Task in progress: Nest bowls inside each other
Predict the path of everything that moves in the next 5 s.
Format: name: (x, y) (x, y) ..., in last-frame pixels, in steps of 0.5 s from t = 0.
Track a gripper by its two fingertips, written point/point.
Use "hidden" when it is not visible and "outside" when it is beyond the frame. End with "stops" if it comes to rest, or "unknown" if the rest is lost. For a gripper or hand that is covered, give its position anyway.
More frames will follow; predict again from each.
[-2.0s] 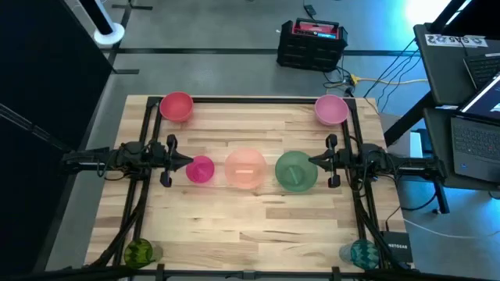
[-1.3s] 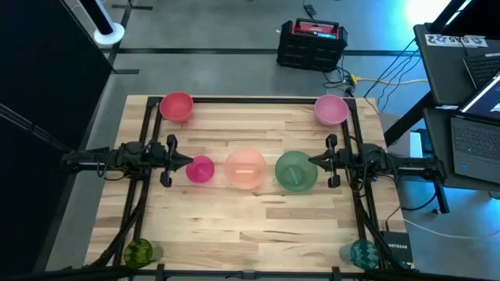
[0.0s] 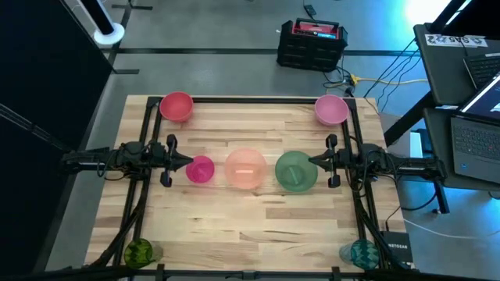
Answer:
translucent peach bowl: (245, 169) (245, 169) (245, 169) (245, 169) (245, 169) (245, 169) (245, 169) (242, 171) (271, 155) (287, 165) (287, 173)
robot's left gripper: (193, 161)/(193, 161) (192, 154)/(192, 154) (194, 129)/(195, 133) (234, 122)/(236, 128) (239, 138)/(240, 143) (241, 142)/(242, 147) (241, 146)/(242, 151) (249, 146)/(249, 146) (268, 134)/(268, 134) (286, 147)/(286, 147) (288, 153)/(288, 153)

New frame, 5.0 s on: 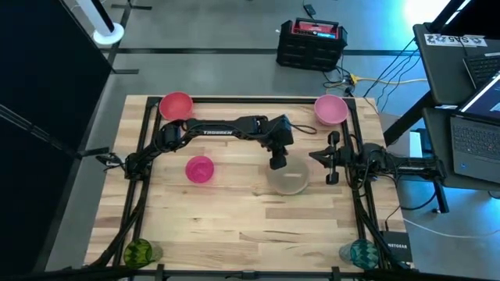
translucent peach bowl: (287, 173) (266, 173) (255, 168) stops
translucent green bowl: (288, 174) (267, 174) (255, 169) stops
robot's left gripper: (288, 153)/(288, 153) (269, 153)/(269, 153) (256, 148)/(256, 148) (256, 149)/(256, 149) (254, 152)/(254, 152) (251, 141)/(252, 146) (231, 105)/(232, 111) (203, 80)/(205, 87) (195, 76)/(196, 84) stops
robot's right gripper: (309, 155)/(309, 155) (309, 154)/(309, 154) (309, 153)/(309, 153) (309, 153)/(309, 153) (309, 153)/(309, 153) (310, 146)/(310, 146) (314, 121)/(314, 121) (311, 113)/(318, 107) (310, 117)/(317, 112) stops

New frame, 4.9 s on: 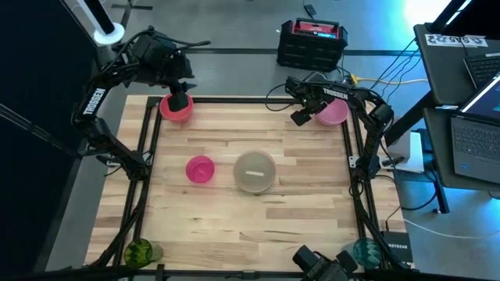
light pink bowl: (331, 110) (330, 110) (328, 110) (326, 112) (307, 119) (287, 125) (270, 133) (261, 150) (252, 166) stops
robot's left gripper: (194, 77)/(196, 85) (194, 77)/(196, 85) (194, 77)/(196, 85) (194, 77)/(196, 85) (194, 77)/(196, 85) (195, 78)/(197, 85) (198, 83)/(201, 90) (203, 92)/(205, 98) (203, 93)/(205, 100) (206, 94)/(209, 101) (207, 99)/(211, 104)
robot's right gripper: (310, 119)/(318, 113) (311, 118)/(317, 114) (312, 118)/(314, 117) (308, 116)/(312, 114) (306, 121)/(311, 118) (292, 122)/(292, 122) (267, 157)/(267, 157) (259, 183)/(259, 183) (257, 187)/(256, 185) (267, 179)/(266, 167) (302, 140)/(309, 125)

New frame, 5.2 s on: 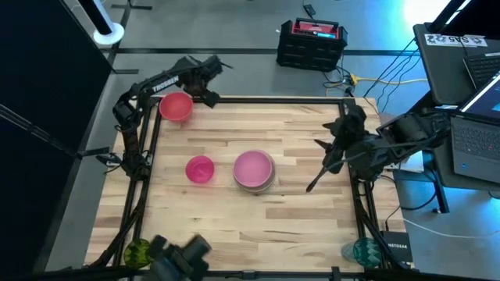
red bowl: (177, 107) (177, 107) (176, 107) (176, 107) (176, 107) (176, 107) (176, 107) (176, 107) (175, 105) (187, 107) (223, 120)
robot's left gripper: (196, 95)/(201, 98) (191, 95)/(197, 98) (187, 104)/(193, 107) (188, 105)/(193, 108) (191, 106)/(196, 109) (195, 106)/(201, 109) (191, 105)/(197, 107) (189, 106)/(193, 107) (191, 107)/(191, 107) (202, 109)/(202, 109) (226, 120)/(226, 120)

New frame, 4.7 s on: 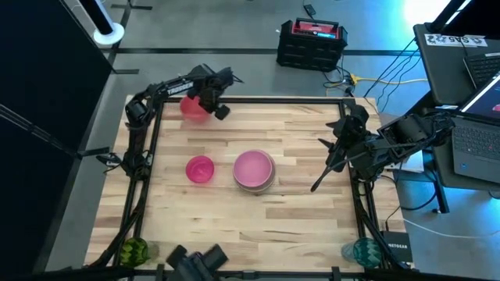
red bowl: (196, 108) (241, 127) (253, 155) (251, 162) stops
small magenta bowl: (200, 169) (200, 169) (200, 169) (200, 169) (200, 169) (200, 169) (200, 169) (200, 170) (199, 173) (225, 165) (247, 161)
robot's left gripper: (210, 112)/(210, 112) (239, 136)/(239, 136) (243, 170)/(243, 170) (242, 181)/(242, 181) (242, 174)/(238, 181) (212, 158)/(216, 165) (209, 171)/(214, 177) (203, 178)/(207, 184) (207, 181)/(207, 181) (225, 162)/(225, 162) (247, 169)/(247, 169)
robot's right gripper: (319, 139)/(326, 125) (319, 135)/(327, 123) (310, 141)/(319, 131) (306, 144)/(315, 134) (308, 144)/(318, 133) (316, 144)/(324, 132) (318, 147)/(325, 135) stops

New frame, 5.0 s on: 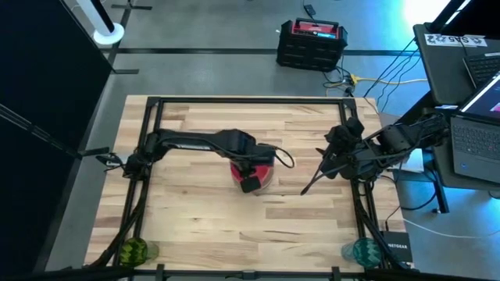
teal patterned cup: (362, 253) (362, 253) (362, 253) (362, 253) (362, 253) (338, 224) (314, 196) (290, 167) (288, 171) stops
robot's left gripper: (247, 169)/(247, 169) (249, 173)/(249, 175) (239, 157)/(241, 164) (238, 153)/(239, 161) (237, 155)/(238, 162) (237, 155)/(238, 162) (232, 158)/(233, 166) (228, 158)/(229, 166) (228, 158)/(229, 166) (228, 159)/(228, 167) (182, 236)/(181, 246)
robot's right gripper: (317, 149)/(324, 137) (317, 150)/(325, 138) (333, 198)/(333, 184) (367, 240)/(364, 225) (364, 248)/(361, 233) (354, 241)/(354, 240) (304, 179)/(304, 179) (293, 156)/(293, 156) (291, 160)/(291, 160) (294, 161)/(296, 153) (310, 157)/(310, 145)

